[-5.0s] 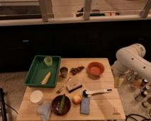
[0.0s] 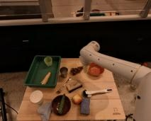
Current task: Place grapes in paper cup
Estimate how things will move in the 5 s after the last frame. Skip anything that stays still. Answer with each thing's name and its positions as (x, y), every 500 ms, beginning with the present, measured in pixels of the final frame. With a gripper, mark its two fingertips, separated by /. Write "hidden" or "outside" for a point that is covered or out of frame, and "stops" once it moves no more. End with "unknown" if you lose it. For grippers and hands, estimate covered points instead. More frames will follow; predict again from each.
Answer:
robot's right gripper: (85, 72)/(80, 59) (85, 72)/(80, 58) (83, 71)/(78, 58) (82, 70)/(77, 57) (81, 70)/(76, 58) (81, 71)/(75, 59) (81, 73)/(76, 61) (81, 74)/(76, 63) (81, 75)/(77, 66) (80, 72)/(79, 69) (79, 71)/(79, 70)

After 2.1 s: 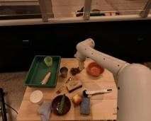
bunch of purple grapes: (76, 70) (76, 70) (76, 70) (76, 70) (76, 70) (77, 71) (76, 71) (73, 72) (69, 72) (66, 73) (62, 73)
robot's right gripper: (81, 70)/(75, 58) (80, 71)/(75, 60) (81, 73)/(76, 62) (81, 75)/(77, 63) (81, 74)/(77, 66) (79, 71)/(79, 70) (79, 70)/(79, 69) (79, 67)/(79, 66) (80, 63)/(80, 62) (77, 62)/(77, 62) (71, 64)/(70, 63)

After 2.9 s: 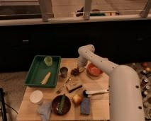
bunch of purple grapes: (77, 71) (73, 72) (70, 72) (66, 73) (63, 73) (59, 73) (56, 74) (52, 74) (49, 75) (45, 75) (42, 76)
robot's right gripper: (79, 71)/(79, 70) (79, 67)/(79, 67) (80, 63)/(80, 62) (78, 62)/(78, 61) (71, 64)/(71, 63) (67, 66)/(66, 65) (61, 67)/(61, 66) (56, 68)/(55, 67) (55, 69)/(54, 69) (50, 71)/(49, 71) (44, 73)/(43, 73)

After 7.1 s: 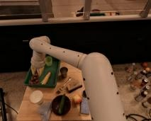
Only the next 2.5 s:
bunch of purple grapes: (35, 79) (33, 83) (31, 87) (31, 91) (32, 94) (33, 96)
robot's right gripper: (38, 78)/(33, 76) (34, 81)/(33, 81) (33, 85)/(31, 84) (32, 88)/(31, 88) (33, 91)/(32, 91) (37, 94)/(28, 94)

